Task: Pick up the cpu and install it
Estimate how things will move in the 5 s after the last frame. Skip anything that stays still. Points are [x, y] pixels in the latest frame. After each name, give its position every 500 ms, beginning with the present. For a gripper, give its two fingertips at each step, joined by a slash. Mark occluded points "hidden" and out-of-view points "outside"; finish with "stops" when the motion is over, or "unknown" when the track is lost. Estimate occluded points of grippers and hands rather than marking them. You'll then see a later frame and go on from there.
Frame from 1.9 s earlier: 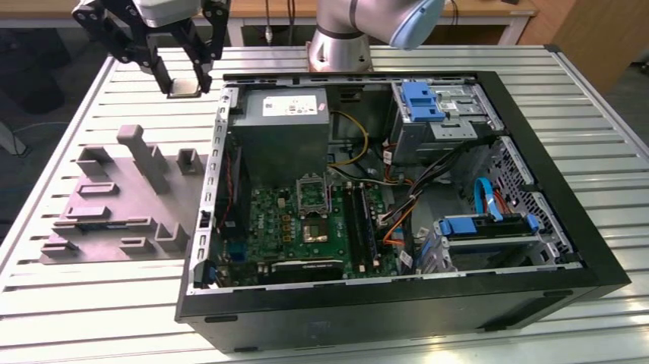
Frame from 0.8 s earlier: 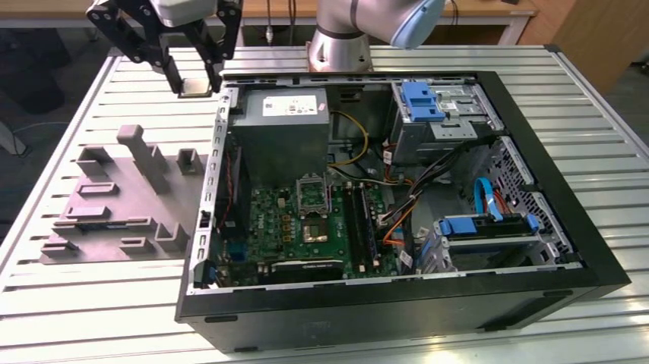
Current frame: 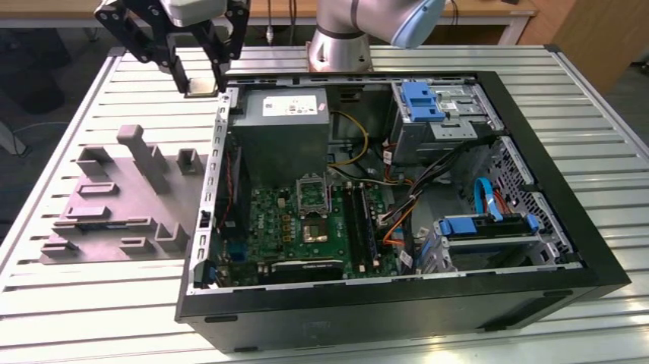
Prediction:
silver square CPU: [201, 87] [209, 87] [219, 87] [229, 86] [237, 86] [244, 86] [255, 86] [262, 86] [268, 86] [275, 86] [290, 87]
gripper: [222, 93]/[189, 96] [229, 93]/[196, 95] [239, 92]/[207, 95] [248, 92]/[215, 94] [256, 92]/[223, 94] [263, 91]/[231, 93] [273, 91]/[240, 93] [281, 90]/[249, 92] [281, 90]/[249, 92] [290, 90]/[258, 92] [308, 91]/[276, 93]

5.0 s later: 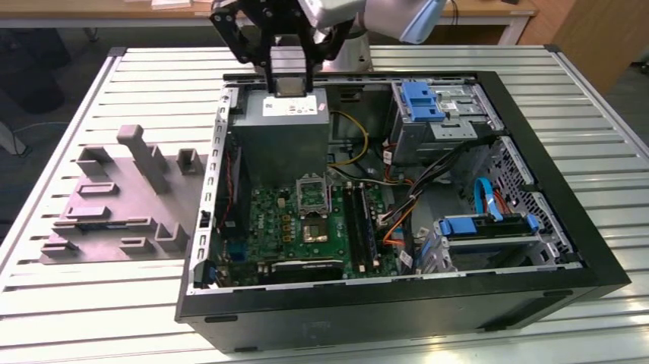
silver square CPU: [290, 87] [298, 97] [310, 102] [320, 103] [331, 104] [339, 104] stops
gripper: [308, 91]/[276, 93] [313, 103]/[280, 106] [327, 106]/[295, 108] [347, 107]/[315, 109] [355, 107]/[324, 109] stops

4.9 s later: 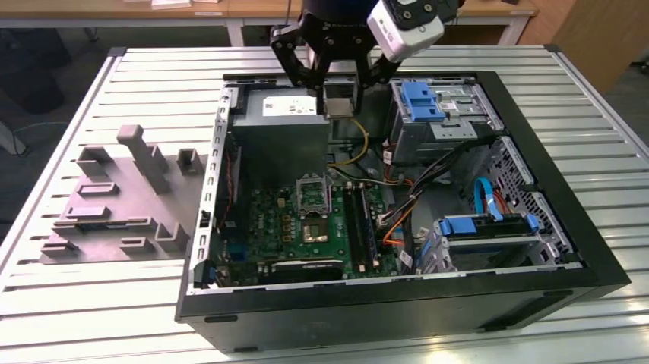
silver square CPU: [338, 107] [338, 118] [334, 128] [327, 139] [320, 144] [320, 149] [320, 153] [320, 159] [320, 163] [320, 166] [320, 170]
gripper: [357, 111]/[325, 113] [356, 120]/[325, 122] [357, 134]/[325, 136] [347, 141]/[316, 144] [340, 147]/[309, 149] [340, 152]/[309, 155] [339, 157]/[310, 159] [339, 162]/[310, 164] [339, 166]/[310, 169] [339, 171]/[311, 173] [338, 175]/[310, 177]

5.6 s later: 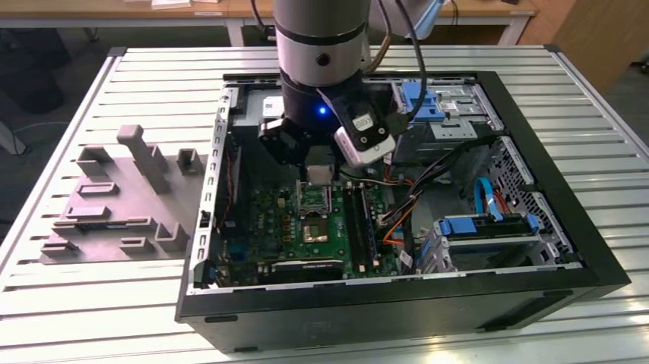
silver square CPU: [319, 175] [319, 181] [318, 184] [318, 185] [319, 188] [319, 192] [318, 196] [318, 199] [318, 203] [318, 208] [317, 212]
gripper: [337, 179]/[310, 181] [337, 186]/[310, 188] [337, 189]/[310, 192] [337, 189]/[310, 192] [338, 192]/[311, 194] [337, 195]/[311, 198] [337, 199]/[311, 202] [337, 203]/[311, 205] [337, 206]/[312, 209] [337, 210]/[312, 212] [337, 215]/[312, 217]

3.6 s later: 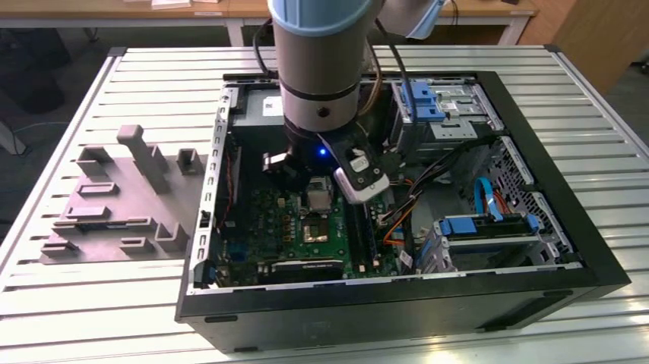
silver square CPU: [318, 200] [318, 204] [317, 208] [317, 212] [316, 217] [316, 220] [316, 221] [316, 223] stops
gripper: [337, 203]/[311, 206] [337, 207]/[312, 209] [337, 211]/[312, 213] [337, 216]/[312, 218] [335, 220]/[310, 223] [334, 224]/[310, 227] [334, 225]/[310, 227] [334, 227]/[309, 230] stops

